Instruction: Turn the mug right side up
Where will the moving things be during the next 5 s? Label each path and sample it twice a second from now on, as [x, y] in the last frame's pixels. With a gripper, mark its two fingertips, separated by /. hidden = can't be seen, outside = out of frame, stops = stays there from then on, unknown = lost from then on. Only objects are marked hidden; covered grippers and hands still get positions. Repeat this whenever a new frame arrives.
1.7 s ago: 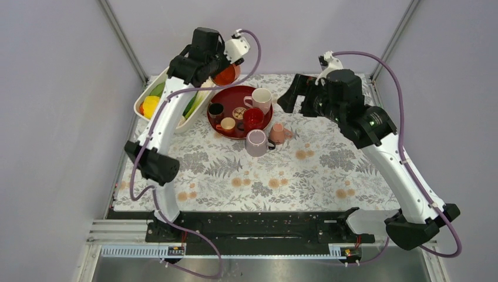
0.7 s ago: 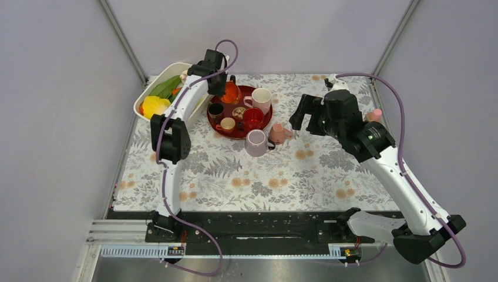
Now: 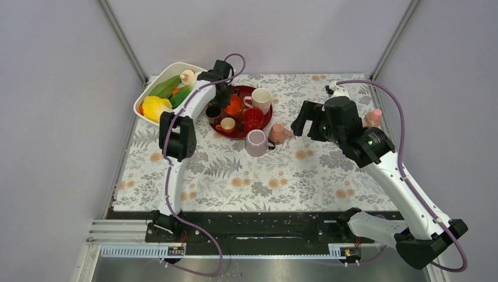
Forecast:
lilac mug with black handle: [258, 143] [258, 143] [258, 143] [258, 143] [257, 143] [253, 144] [253, 139] [261, 128] [266, 126] [270, 125] [278, 123]
robot's left gripper: [223, 107]/[225, 107] [222, 99]/[229, 101] [232, 80]/[244, 91] [275, 138]/[274, 154] [270, 137]/[269, 148] [267, 144]/[267, 150] [263, 145]/[263, 147] [272, 103]/[273, 106] [281, 103]/[281, 105] [288, 110]/[288, 112] [263, 76]/[276, 96]
robot's right gripper: [293, 125]/[316, 129] [292, 127]/[315, 131] [279, 150]/[298, 142] [313, 151]/[334, 152] [316, 154]/[338, 156] [315, 156]/[337, 157] [320, 154]/[342, 157] [304, 136]/[321, 132] [289, 129]/[297, 115] [279, 118]/[281, 113] [288, 117]/[289, 117]

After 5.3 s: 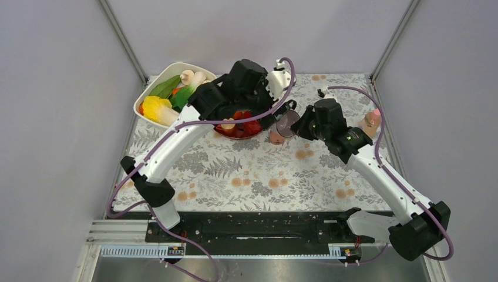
orange mug: [233, 104] hidden [233, 104] [233, 104] [233, 104] [233, 104] [233, 104] [233, 108] [236, 131] [237, 143] [237, 143]
lilac mug with black handle: [288, 123] [283, 125] [266, 122] [205, 119] [184, 128] [181, 129] [179, 128] [179, 127] [181, 124] [209, 127] [219, 124]
salmon pink mug: [279, 133] [279, 133] [279, 133] [279, 133] [279, 133] [279, 133] [279, 133] [280, 134] [289, 137] stops
round dark red tray: [240, 112] [240, 112] [240, 112] [240, 112] [240, 112] [240, 112] [240, 112] [241, 117] [243, 137] [244, 149] [244, 149]
pale pink and white mug: hidden hidden hidden [261, 101] [261, 101] [261, 101] [261, 101] [262, 103] [264, 123] [266, 134] [266, 134]
red mug: [253, 119] [253, 119] [253, 119] [253, 119] hidden hidden hidden hidden [259, 146] [262, 157] [262, 157]
small dark cup: hidden hidden hidden [214, 115] [214, 115] [214, 115] [214, 115] [214, 120] [217, 146] [217, 158] [217, 158]
small orange and cream cup: [227, 125] [227, 125] hidden [227, 125] [227, 125] [227, 125] [227, 125] [229, 130] [232, 155] [234, 167] [234, 167]
robot's left gripper: [263, 96]/[278, 118] [265, 104]/[280, 123] [259, 112]/[260, 113] [194, 114]/[195, 115] [171, 127]/[172, 127] [170, 126]/[170, 126] [168, 126]/[169, 126] [167, 125]/[168, 125] [170, 121]/[171, 121] [200, 122]/[201, 123] [211, 120]/[212, 120]
robot's right gripper: [293, 127]/[294, 127] [290, 126]/[290, 127] [274, 124]/[283, 126] [246, 122]/[259, 111] [232, 155]/[233, 137] [239, 156]/[236, 137] [239, 152]/[237, 135] [244, 150]/[244, 143] [250, 175]/[249, 169] [253, 192]/[249, 181] [254, 198]/[250, 180]

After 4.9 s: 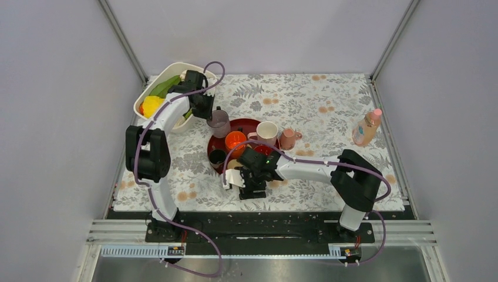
lilac mug with black handle: [219, 123] [223, 132] stops
salmon pink mug: [289, 139] [289, 139] [289, 139] [289, 139] [287, 138] [287, 136] [295, 107] [286, 94] [278, 94] [273, 92] [256, 76]
robot's left gripper: [210, 119]/[211, 119] [215, 128]/[216, 128] [209, 123]/[219, 127] [201, 102]/[214, 108] [198, 101]/[212, 108] [197, 100]/[211, 107] [205, 87]/[220, 96] [255, 88]/[261, 102] [269, 88]/[271, 94] [269, 100]/[269, 100] [260, 80]/[260, 81]
robot's right gripper: [254, 197]/[250, 180] [253, 196]/[249, 175] [271, 158]/[281, 139] [300, 141]/[306, 126] [298, 141]/[301, 127] [295, 138]/[295, 136] [306, 116]/[307, 113] [292, 95]/[294, 91] [284, 96]/[286, 92] [276, 94]/[278, 89] [279, 101]/[292, 76]

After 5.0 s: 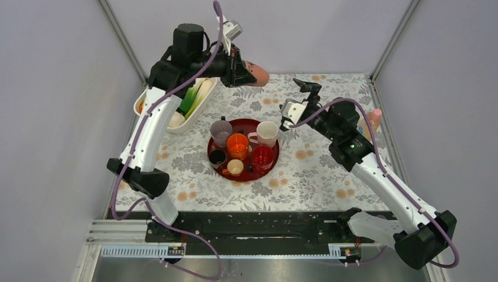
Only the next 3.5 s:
salmon pink mug: [254, 74] hidden [247, 116] [247, 122] stops
robot's left gripper: [256, 78]/[257, 79] [245, 104]/[246, 105] [250, 122]/[251, 123] [250, 129]/[252, 132] [243, 108]/[250, 117] [178, 111]/[198, 121] [169, 160]/[191, 162] unknown
robot's right gripper: [281, 104]/[293, 79] [290, 127]/[302, 105] [296, 131]/[310, 109] [297, 131]/[311, 109] [297, 130]/[313, 110] [311, 142]/[333, 135] [327, 154]/[350, 156] unknown

